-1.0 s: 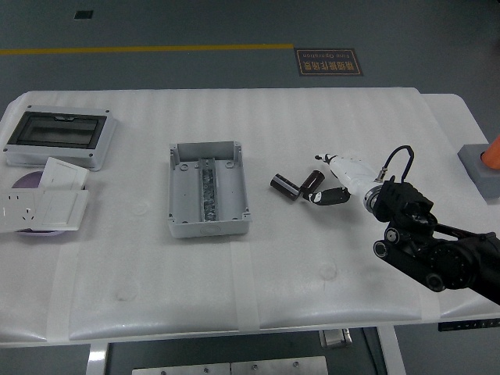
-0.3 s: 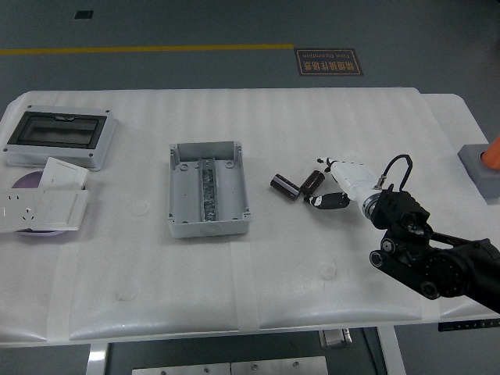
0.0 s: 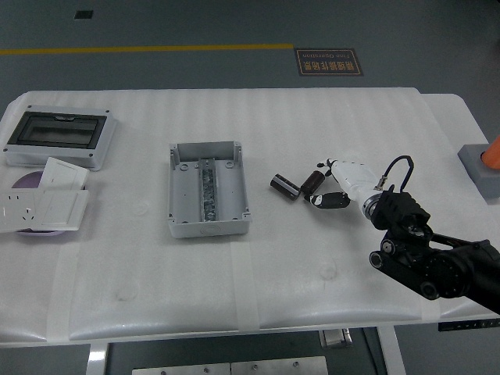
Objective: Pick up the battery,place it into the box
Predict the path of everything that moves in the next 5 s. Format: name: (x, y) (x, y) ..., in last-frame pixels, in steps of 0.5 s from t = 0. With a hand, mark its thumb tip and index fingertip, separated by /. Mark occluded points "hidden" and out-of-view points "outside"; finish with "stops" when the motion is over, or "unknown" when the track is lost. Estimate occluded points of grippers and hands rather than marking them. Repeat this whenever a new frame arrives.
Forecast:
dark cylindrical battery: (312, 184) (313, 182) (312, 180) (286, 160) (234, 169) (209, 195) (189, 197) (187, 197) (192, 197) stops
white and black robot hand: (305, 198)/(317, 166) (302, 198)/(316, 170) (301, 194)/(319, 168) (274, 172)/(291, 146) (222, 183)/(239, 154) (225, 202)/(237, 168) (271, 188)/(277, 144) (292, 186)/(280, 141) (298, 181)/(267, 147) (300, 183)/(264, 157) (298, 194)/(265, 168)

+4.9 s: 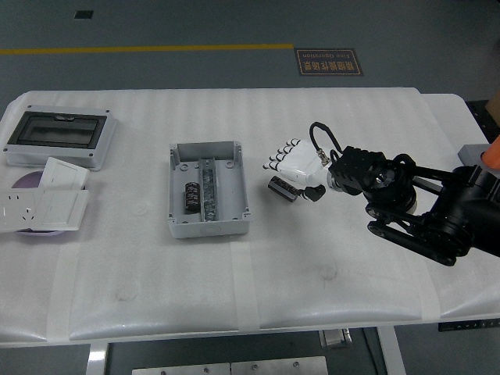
dark cylindrical battery: (284, 188) (284, 188) (283, 189) (282, 189) (284, 182) (269, 144) (215, 128) (208, 182) (208, 199) stops
white and black robot hand: (298, 192)/(263, 166) (302, 200)/(270, 175) (296, 199)/(268, 176) (295, 198)/(267, 176) (296, 192)/(270, 168) (279, 159)/(259, 123) (224, 148)/(207, 102) (211, 164)/(206, 113) (288, 101)/(304, 51) (384, 75)/(406, 45) (467, 71)/(484, 57)

